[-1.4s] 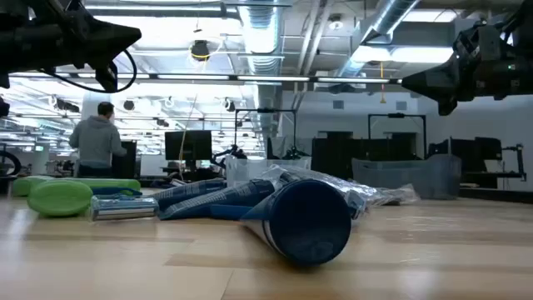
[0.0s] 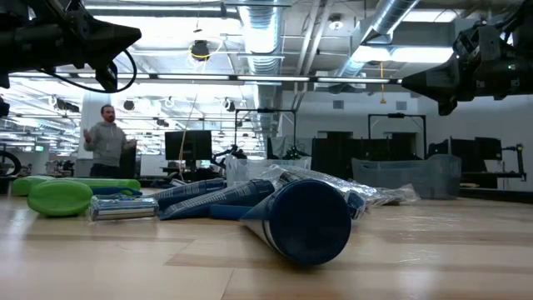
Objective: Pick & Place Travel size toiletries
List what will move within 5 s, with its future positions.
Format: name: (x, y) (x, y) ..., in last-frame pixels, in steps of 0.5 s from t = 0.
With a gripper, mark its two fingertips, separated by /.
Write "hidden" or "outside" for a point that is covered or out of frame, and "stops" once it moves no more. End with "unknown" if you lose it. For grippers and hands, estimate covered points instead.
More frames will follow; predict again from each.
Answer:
round brown soap in clear wrapper: (385, 196) (385, 196) (385, 196) (385, 196) (385, 196) (385, 196) (385, 196) (385, 196) (386, 192) (387, 175) (375, 155)
robot's right gripper: (401, 81)/(401, 83) (401, 81)/(401, 82) (403, 61)/(402, 64) (390, 39)/(393, 50) (362, 80)/(367, 91) (387, 161)/(393, 161) (418, 202)/(415, 197) (416, 207)/(415, 206) (418, 204)/(418, 204) (412, 170)/(412, 170) (391, 126)/(391, 126)

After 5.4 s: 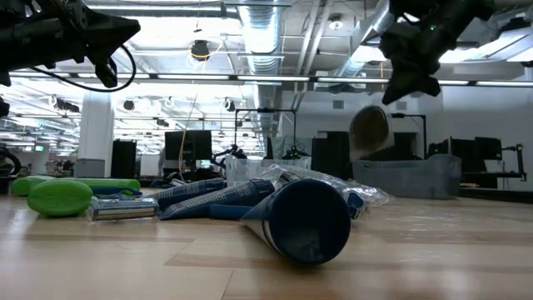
round brown soap in clear wrapper: (371, 132) (385, 128) (397, 151) (402, 159) (406, 164) (403, 172) (400, 181) (398, 187) stops
robot's right gripper: (380, 102)/(380, 102) (393, 111)/(393, 111) (405, 138)/(405, 138) (403, 133)/(416, 133) (407, 118)/(420, 118) (417, 146)/(418, 146) (375, 140)/(376, 140) (347, 70)/(349, 72) (344, 120)/(347, 127) (368, 194)/(364, 197) (375, 209)/(371, 209)

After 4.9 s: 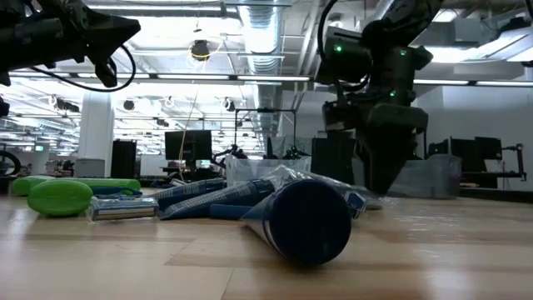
dark toiletry in clear bag: (318, 186) (320, 168) (321, 151) (325, 114) (366, 121) (396, 142) (408, 160) (418, 179) stops
robot's right gripper: (373, 206)/(369, 207) (378, 203)/(378, 204) (353, 149)/(353, 149) (345, 102)/(345, 102) (394, 122)/(394, 122) (419, 128)/(419, 128) (419, 148)/(428, 145) (365, 110)/(382, 119) (378, 96)/(383, 117) (387, 173)/(386, 187) (379, 213)/(379, 216)

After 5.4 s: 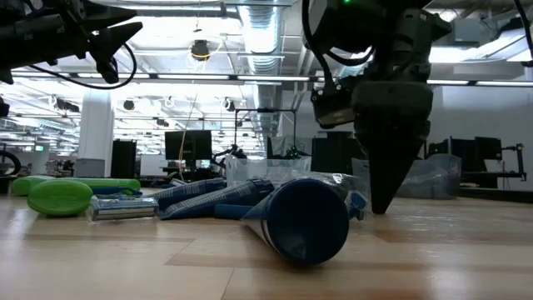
round tan soap in clear wrapper: (331, 188) (326, 142) (341, 98) (384, 131) (386, 163) (386, 167) (386, 171) stops
robot's right gripper: (378, 214)/(378, 214) (356, 137)/(356, 137) (358, 108)/(358, 108) (389, 144)/(389, 144) (398, 162)/(403, 160) (362, 129)/(377, 133) (338, 116)/(341, 127) (355, 183)/(346, 186) (358, 215)/(345, 212) (347, 216)/(346, 216) (325, 151)/(325, 151)

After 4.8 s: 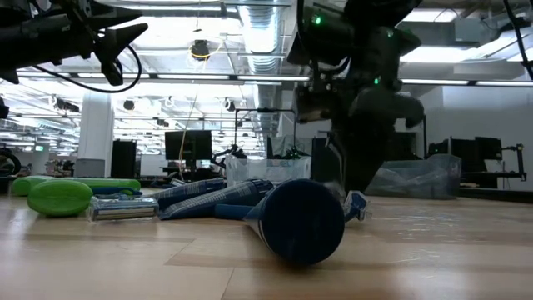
small white wrapped toiletry: (328, 193) (356, 176) (383, 159) (401, 153) (404, 165) stops
small blue and white toiletry: (173, 184) (173, 184) (173, 184) (173, 184) (173, 184) (173, 184) (173, 184) (173, 184) (173, 184) (178, 174) hidden
robot's left gripper: (148, 26)/(144, 16) (148, 26)/(144, 16) (148, 24)/(143, 14) (147, 21)/(142, 11) (167, 14)/(164, 3) (199, 100)/(203, 96) (179, 156)/(198, 153) (181, 178)/(197, 177) (180, 193)/(191, 193) (189, 185)/(191, 185) (199, 68)/(199, 66)
robot's right gripper: (341, 197)/(341, 197) (333, 110)/(333, 110) (409, 133)/(409, 133) (422, 150)/(427, 148) (387, 90)/(403, 92) (402, 0)/(411, 17) outside outside stops

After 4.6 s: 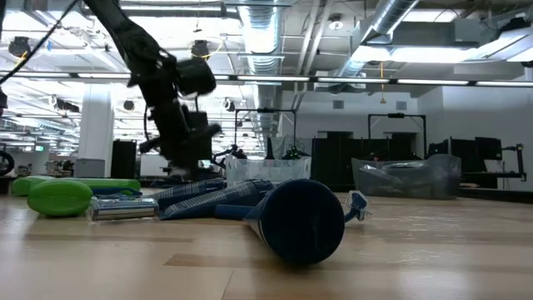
robot's left gripper: (196, 175)/(197, 174) (178, 31)/(178, 28) outside outside outside outside outside outside (193, 47)/(202, 41) (170, 139)/(186, 139) (159, 157)/(176, 155)

